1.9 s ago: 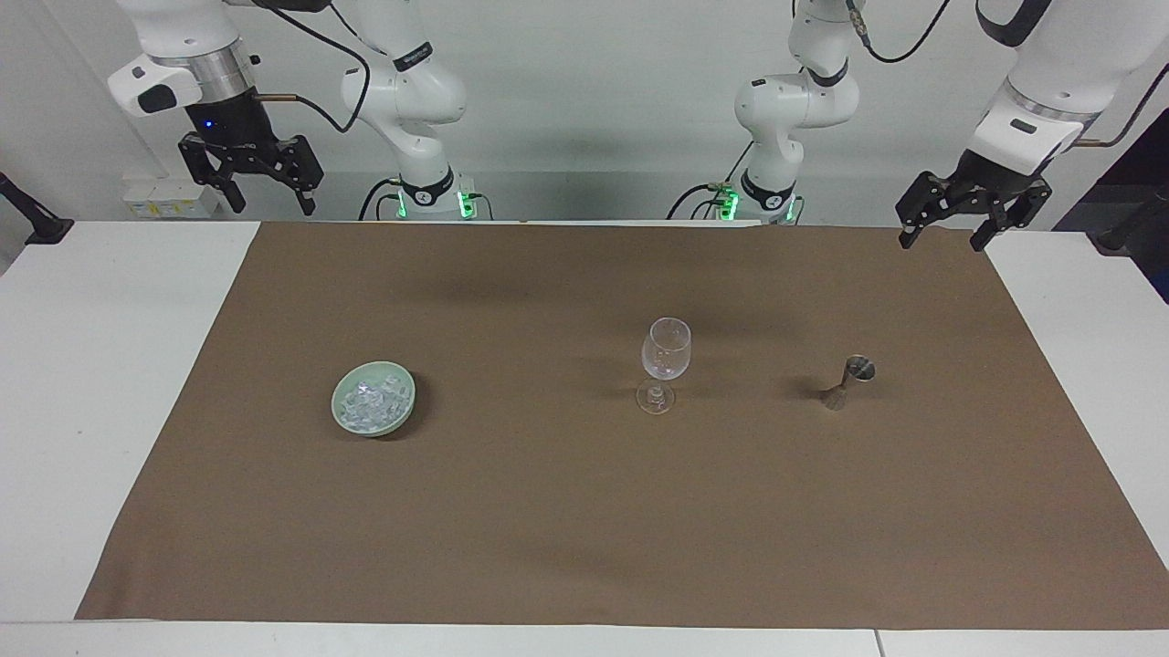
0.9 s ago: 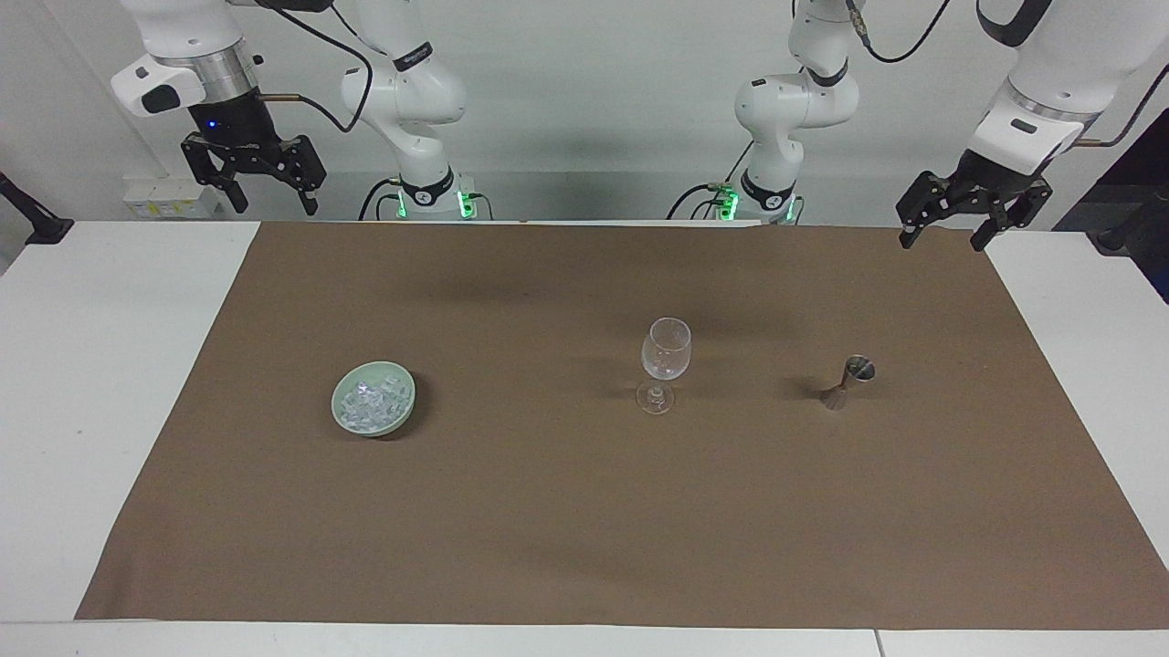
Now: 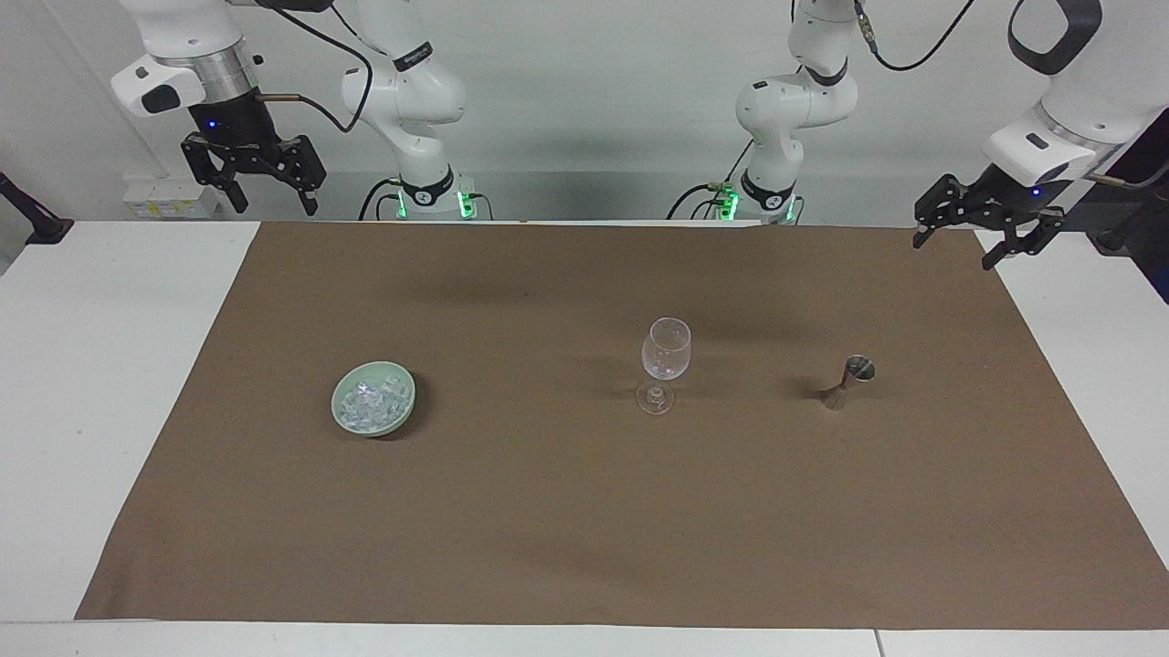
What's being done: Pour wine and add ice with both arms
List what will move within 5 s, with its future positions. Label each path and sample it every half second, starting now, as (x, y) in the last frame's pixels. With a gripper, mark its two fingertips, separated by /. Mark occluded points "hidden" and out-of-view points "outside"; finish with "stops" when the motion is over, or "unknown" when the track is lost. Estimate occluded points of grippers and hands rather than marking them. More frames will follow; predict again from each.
robot's left gripper: (920, 244)/(984, 264) (928, 276)/(971, 319) (904, 318)/(927, 368) (915, 342)/(937, 390) (880, 360)/(899, 408) (865, 365)/(884, 412) (850, 364)/(866, 410) (842, 366)/(856, 408) (839, 367)/(849, 402) stops

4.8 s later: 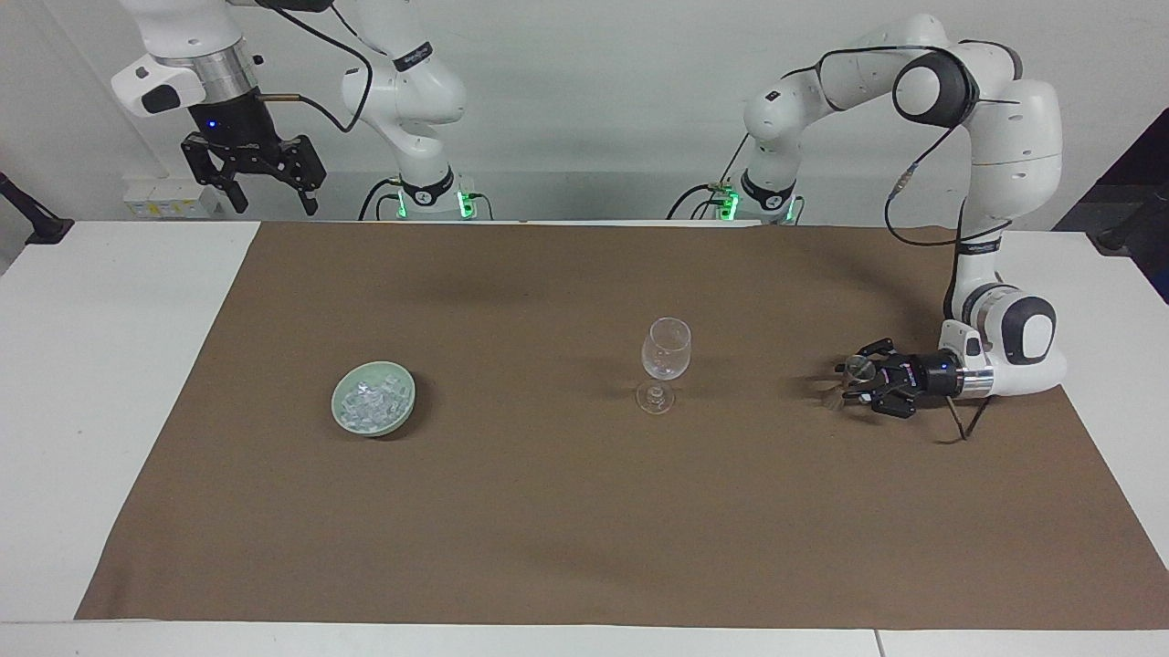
metal jigger: (848, 383) (846, 383) (842, 380) (836, 375) (823, 358) (783, 346) (754, 343) (744, 334) (733, 333) (729, 328) (727, 323)
robot's left gripper: (838, 370)/(846, 395) (836, 373)/(842, 391) (836, 375)/(840, 388) (828, 372)/(832, 384) (817, 353)/(820, 366) (775, 342)/(776, 354) (743, 339)/(744, 352) (734, 329)/(735, 342) (726, 330)/(727, 344) (716, 328)/(717, 341) (718, 321)/(718, 334)

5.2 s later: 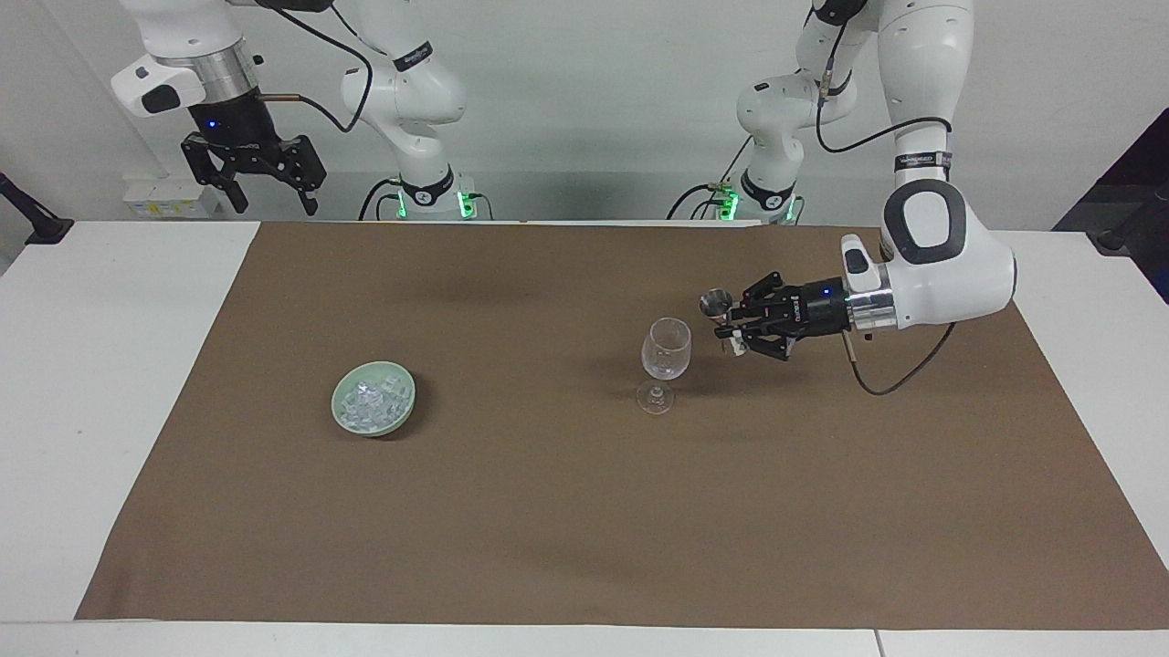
metal jigger: (727, 321) (721, 324) (711, 318) (709, 318) stops

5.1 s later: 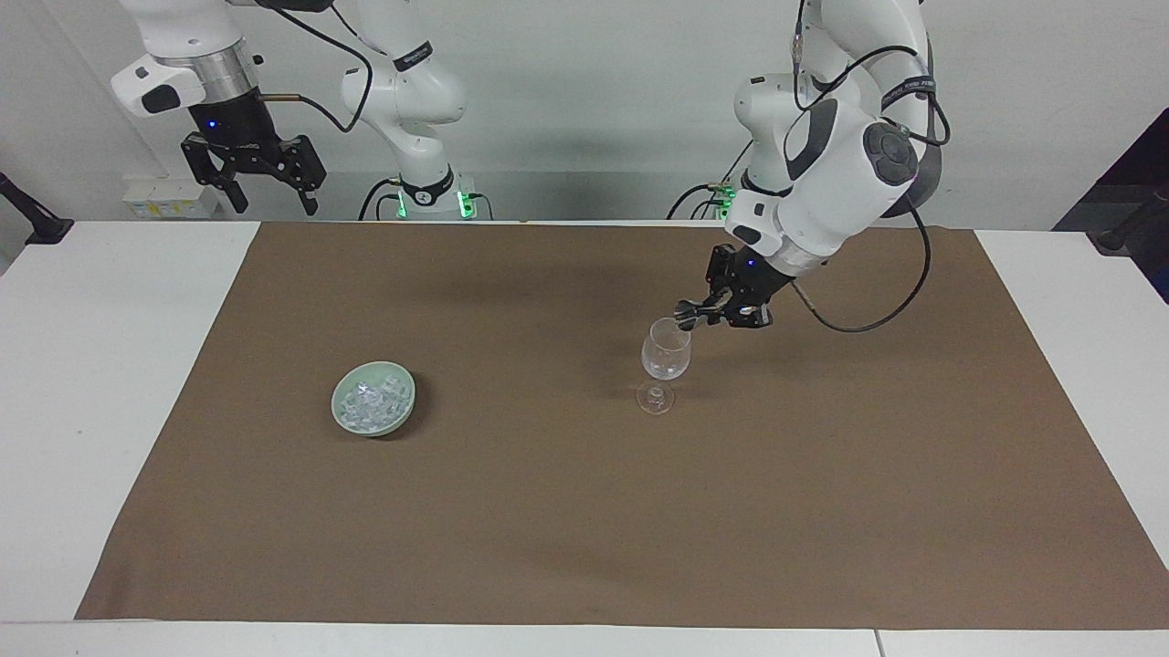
metal jigger: (703, 310) (708, 308) (703, 307) (702, 306) (700, 305) (697, 305) (698, 306) (716, 309) (763, 318) (830, 327) (866, 333)
robot's left gripper: (706, 309)/(712, 322) (711, 305)/(719, 317) (707, 303)/(715, 315) (702, 300)/(710, 311) (704, 300)/(714, 311) (703, 298)/(713, 308) (704, 299)/(713, 309) (715, 302)/(725, 312) (765, 313)/(774, 325) (827, 326)/(832, 339) (868, 328)/(870, 340)

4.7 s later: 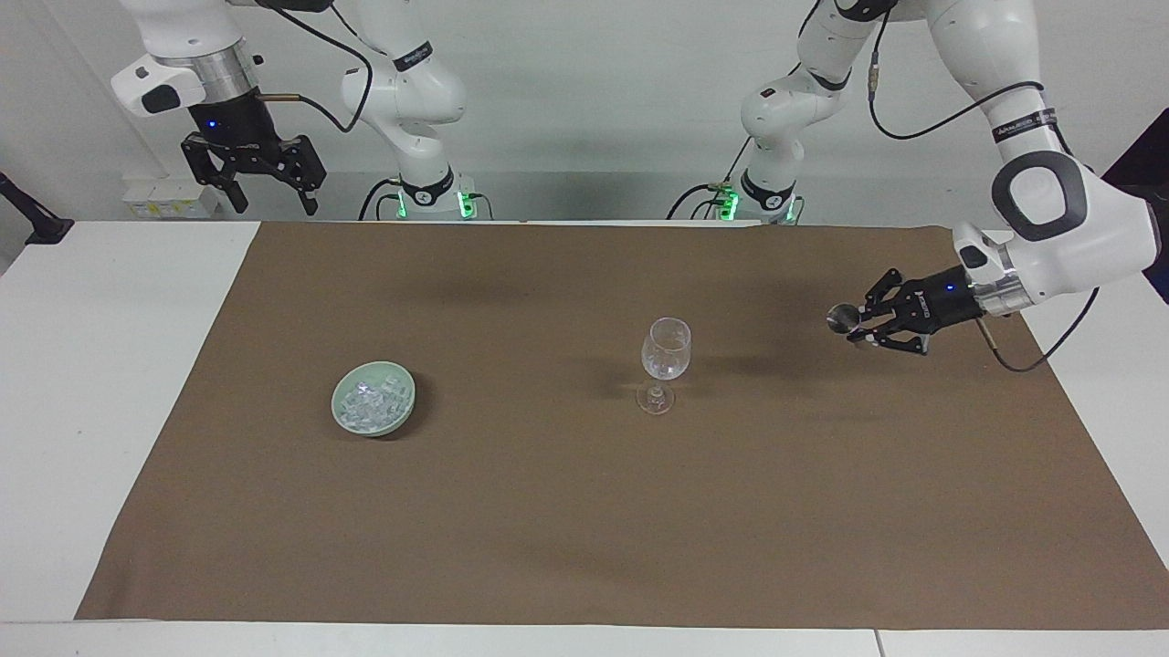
metal jigger: (853, 327) (874, 336) (881, 343) (876, 349) stops
robot's left gripper: (845, 326)/(849, 339) (872, 333)/(875, 345) (872, 346)/(876, 357) (868, 348)/(873, 359) (865, 350)/(869, 361) (862, 351)/(866, 362) (862, 352)/(866, 363) (861, 345)/(870, 370) (867, 335)/(883, 379) (896, 334)/(914, 377) (943, 315)/(963, 364)
robot's right gripper: (245, 208)/(310, 211) (234, 196)/(300, 199) (255, 224)/(324, 224) (299, 351)/(362, 343) (333, 381)/(390, 369) (340, 383)/(394, 372) (341, 395)/(387, 386) (344, 399)/(387, 391) (345, 400)/(388, 393) (355, 407)/(393, 400) (357, 407)/(393, 401)

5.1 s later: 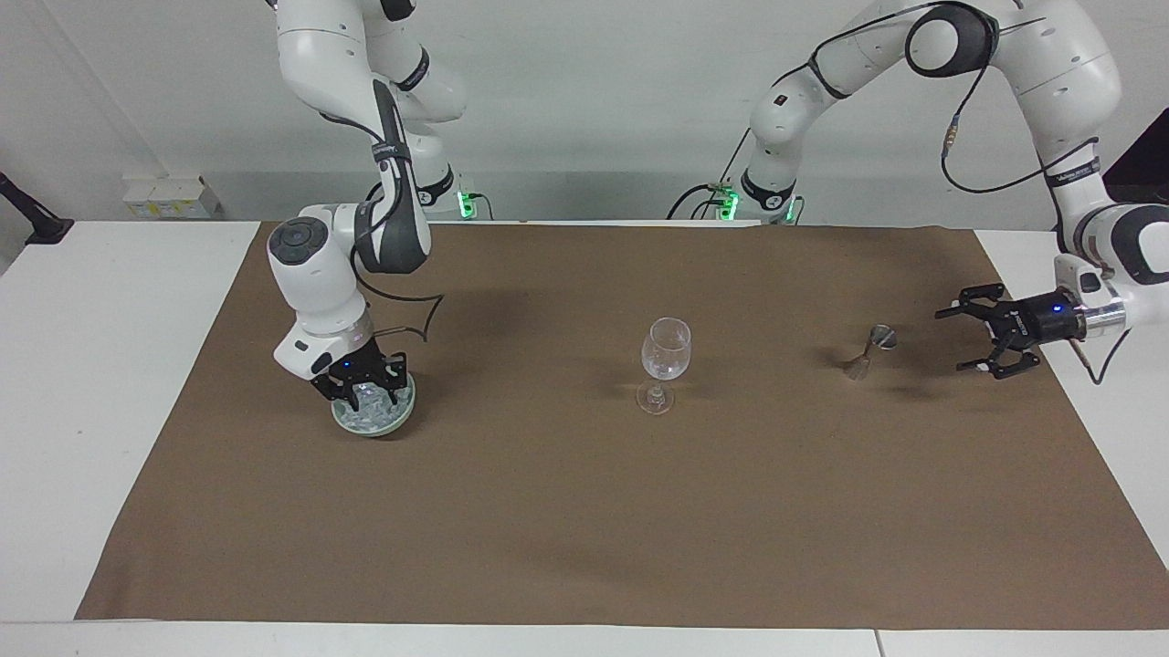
clear ice cube: (374, 396) (374, 396) (374, 396) (374, 396) (373, 395) (368, 387) (377, 359) (440, 309) (512, 287) (588, 277) (629, 279)
robot's left gripper: (947, 308)/(968, 359) (896, 279)/(925, 333) (848, 253)/(904, 287) (856, 225)/(924, 233) (874, 219)/(943, 221) (887, 220)/(956, 220) (887, 221)/(955, 221) (899, 230)/(965, 229) (917, 233)/(982, 230) (923, 242)/(987, 238) (931, 250)/(996, 246)
robot's right gripper: (358, 407)/(393, 401) (360, 403)/(394, 397) (362, 402)/(392, 396) (367, 401)/(386, 397) (368, 399)/(381, 396) (361, 388)/(374, 386) (380, 342)/(394, 340) (441, 312)/(456, 311) (516, 287)/(530, 287) (589, 282)/(603, 282) (624, 280)/(638, 279)

